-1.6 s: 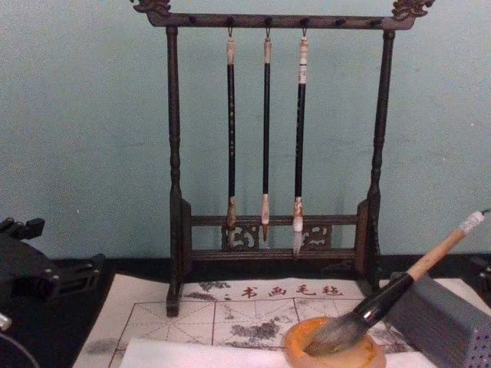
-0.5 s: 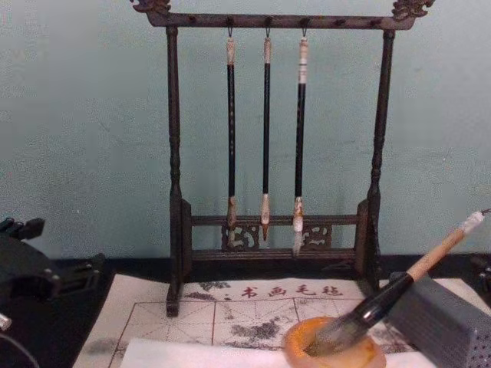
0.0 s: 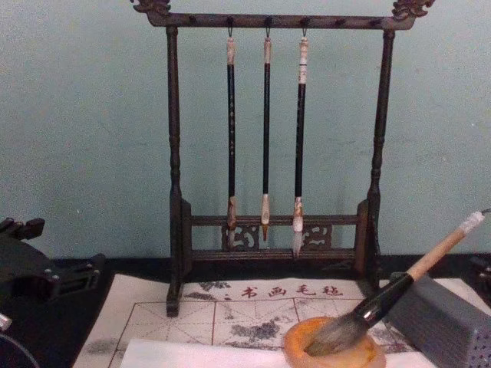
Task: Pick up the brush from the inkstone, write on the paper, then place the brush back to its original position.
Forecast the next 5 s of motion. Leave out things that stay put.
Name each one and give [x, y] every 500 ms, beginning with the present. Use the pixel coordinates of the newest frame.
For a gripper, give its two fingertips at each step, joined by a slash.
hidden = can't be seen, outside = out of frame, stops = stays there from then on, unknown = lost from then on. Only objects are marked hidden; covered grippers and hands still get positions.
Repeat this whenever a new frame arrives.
robot's right gripper: [477, 261]/outside [477, 261]/outside [477, 261]/outside [476, 261]/outside [477, 253]/outside [474, 245]/outside [465, 230]/outside [449, 221]/[489, 261] [434, 217]/[473, 259] [422, 212]/[460, 256] [421, 214]/[459, 256]

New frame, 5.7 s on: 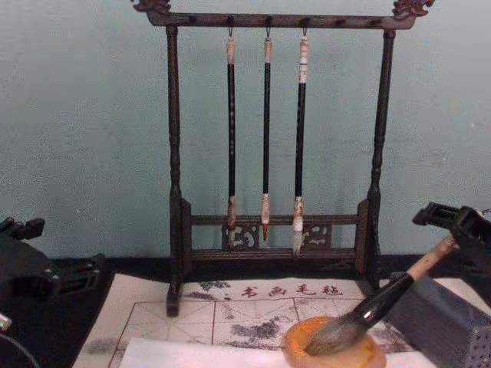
large calligraphy brush with wooden handle: [389, 292] [390, 292] [391, 291] [394, 284] [402, 255] [400, 214] [386, 191] [376, 205] [371, 235] [365, 266] [346, 283]
robot's right gripper: [423, 217]/[455, 253] [432, 227]/[447, 243] [437, 231]/[444, 240] [437, 225]/[445, 233] [434, 180]/[443, 187] [418, 126]/[428, 129] [391, 102]/[401, 102] [376, 107]/[386, 103] [372, 134]/[379, 128] [362, 169]/[369, 160] [339, 182]/[346, 173]

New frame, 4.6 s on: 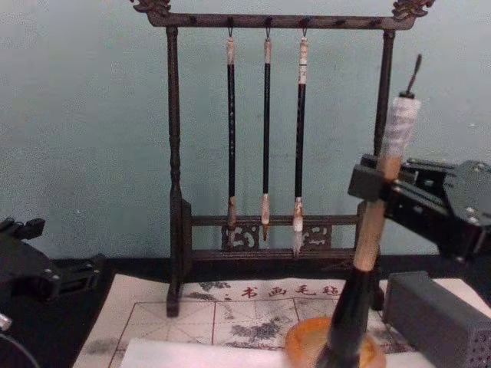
large calligraphy brush with wooden handle: [364, 272] [342, 286] [328, 302] [328, 319] [333, 324] [351, 322] [371, 320] [391, 317] [411, 320] [429, 321] [440, 307]
robot's right gripper: [357, 172]/[364, 164] [334, 184]/[341, 174] [317, 201]/[324, 190] [317, 219]/[324, 208] [323, 223]/[330, 212] [341, 222]/[348, 211] [363, 222]/[370, 211] [386, 219]/[392, 209] [406, 219]/[412, 209] [427, 224]/[433, 213] [439, 218]/[445, 208]

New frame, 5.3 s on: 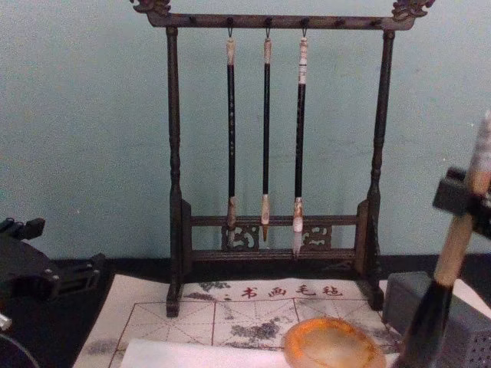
large calligraphy brush with wooden handle: [441, 285] [427, 223] [412, 225] [398, 228] [390, 237] [391, 257] [387, 274] [386, 279] [386, 282] stops
robot's right gripper: [442, 185]/[449, 176] [436, 124]/[444, 120] [424, 121]/[433, 122] [423, 134]/[430, 140] [424, 165]/[431, 173] [430, 189]/[436, 198] [429, 204]/[436, 213] [428, 210]/[435, 219] [428, 216]/[435, 225] stops

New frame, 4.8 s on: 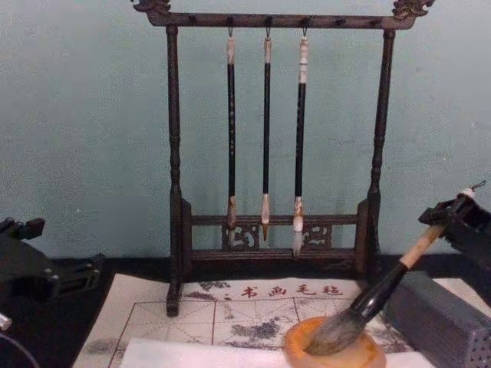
robot's right gripper: [430, 216]/[437, 225] [429, 215]/[438, 226] [420, 205]/[444, 236] [416, 198]/[450, 242] [417, 198]/[450, 242] [439, 214]/[474, 260] [453, 217]/outside [438, 250]/outside [431, 264]/[489, 255] stops

